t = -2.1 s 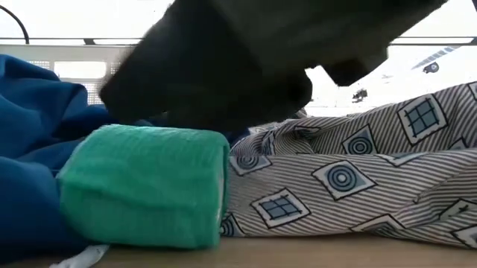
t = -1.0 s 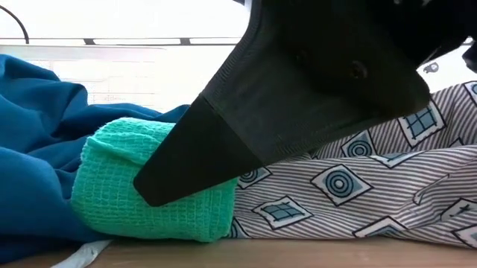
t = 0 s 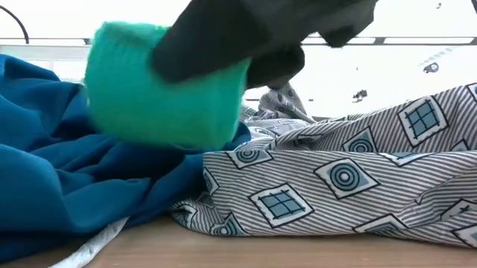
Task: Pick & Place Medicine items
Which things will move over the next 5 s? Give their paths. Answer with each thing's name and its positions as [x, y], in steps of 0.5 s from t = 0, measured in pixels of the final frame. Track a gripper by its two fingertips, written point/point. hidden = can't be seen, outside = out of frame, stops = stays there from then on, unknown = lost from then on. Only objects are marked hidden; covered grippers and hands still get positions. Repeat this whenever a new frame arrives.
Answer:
green bandage roll: [167, 86] [264, 0] hidden [476, 0] hidden hidden hidden hidden hidden hidden hidden
robot's right gripper: [180, 71]/[184, 97] outside/[252, 17] outside outside outside outside outside outside outside outside outside

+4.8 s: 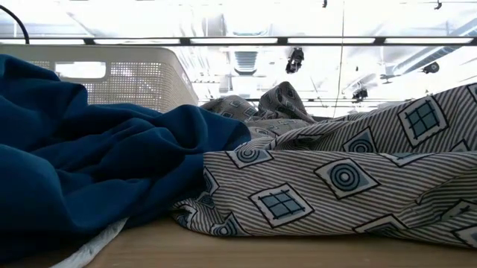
robot's right gripper: outside outside outside outside outside/[288, 0] outside outside/[304, 24] [331, 56]/[313, 79] [351, 59]/[341, 83] [397, 66]/[386, 85] [444, 97]/[430, 106]

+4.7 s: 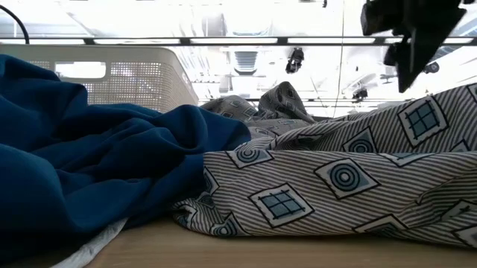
robot's right gripper: [416, 76]/[403, 92] [444, 109]/[433, 114] [451, 125]/[437, 127] [443, 139]/[425, 132] [451, 156]/[433, 148] [458, 174]/[439, 162] [462, 181]/[442, 168] [461, 181]/[441, 168] [454, 179]/[443, 171] [454, 179]/[443, 172] [442, 166]/[431, 160]

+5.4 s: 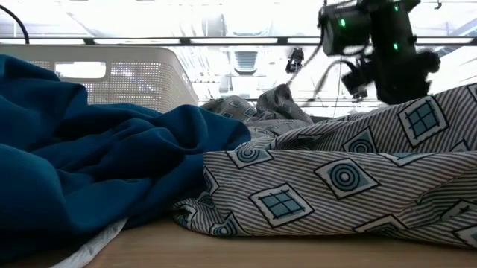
robot's right gripper: [413, 132]/[409, 133] [410, 61]/[400, 76] outside outside outside outside outside outside outside outside outside

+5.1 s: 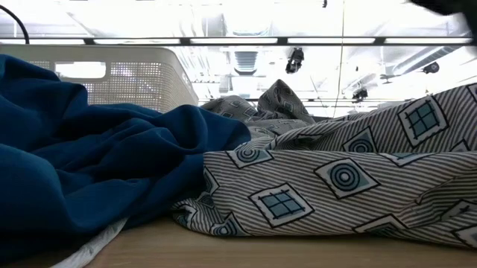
robot's right gripper: outside [323, 46]/[308, 59] [254, 35]/[267, 61] [257, 19]/[247, 47] [248, 17]/[245, 50] [237, 30]/[253, 65] [232, 5]/[250, 47] [262, 32]/[267, 52] [261, 37]/[273, 61] [286, 56]/[307, 77] [306, 78]/[327, 87]

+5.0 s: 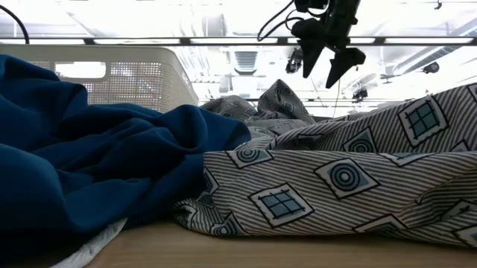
robot's right gripper: [306, 78]/[327, 87] [326, 94]/[347, 95] [352, 119]/[374, 115] [386, 137]/[407, 128] [390, 153]/[414, 143] [395, 165]/[418, 154] [390, 168]/[413, 159] [402, 174]/[418, 167] [402, 173]/[413, 169] [399, 170]/[410, 166] [375, 141]/[386, 140]

